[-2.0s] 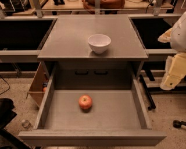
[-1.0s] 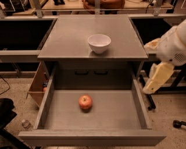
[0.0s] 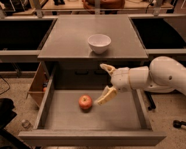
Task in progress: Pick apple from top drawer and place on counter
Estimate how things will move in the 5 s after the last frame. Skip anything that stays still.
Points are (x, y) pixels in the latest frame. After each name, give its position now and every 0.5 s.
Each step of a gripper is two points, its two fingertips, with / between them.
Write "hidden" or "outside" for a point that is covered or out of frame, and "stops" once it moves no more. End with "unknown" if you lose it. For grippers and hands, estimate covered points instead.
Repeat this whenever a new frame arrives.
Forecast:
red apple: (85, 102) (85, 102) (85, 102) (85, 102) (85, 102) (85, 101) (84, 98) (88, 85) (91, 68) (94, 48) (97, 28)
robot gripper: (101, 65)/(95, 103) (97, 64)/(90, 101) (93, 72)/(85, 107) (90, 78)/(84, 110) (86, 84)/(82, 112) (83, 89)/(80, 112) (81, 90)/(79, 105) (85, 78)/(82, 92) (88, 61)/(86, 75) (92, 41)/(88, 55) (94, 21)/(90, 34)

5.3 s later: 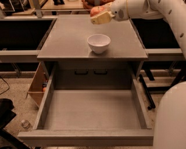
red apple: (98, 14) (96, 18) (95, 23) (95, 22) (95, 16) (103, 15) (111, 17) (117, 22) (114, 28) stops
robot gripper: (96, 8)/(91, 20) (94, 14)/(89, 23) (92, 19)/(87, 26) (92, 18)/(87, 24) (92, 13)/(87, 18) (101, 11)/(96, 15) (109, 13)/(103, 17) (114, 18)/(109, 22) (112, 23)/(107, 29) stops

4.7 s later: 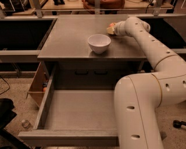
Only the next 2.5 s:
robot gripper: (112, 24)/(107, 29) (114, 24)/(106, 30) (117, 24)/(103, 32) (118, 22)/(100, 33) (119, 17)/(101, 28) (120, 13)/(103, 24)

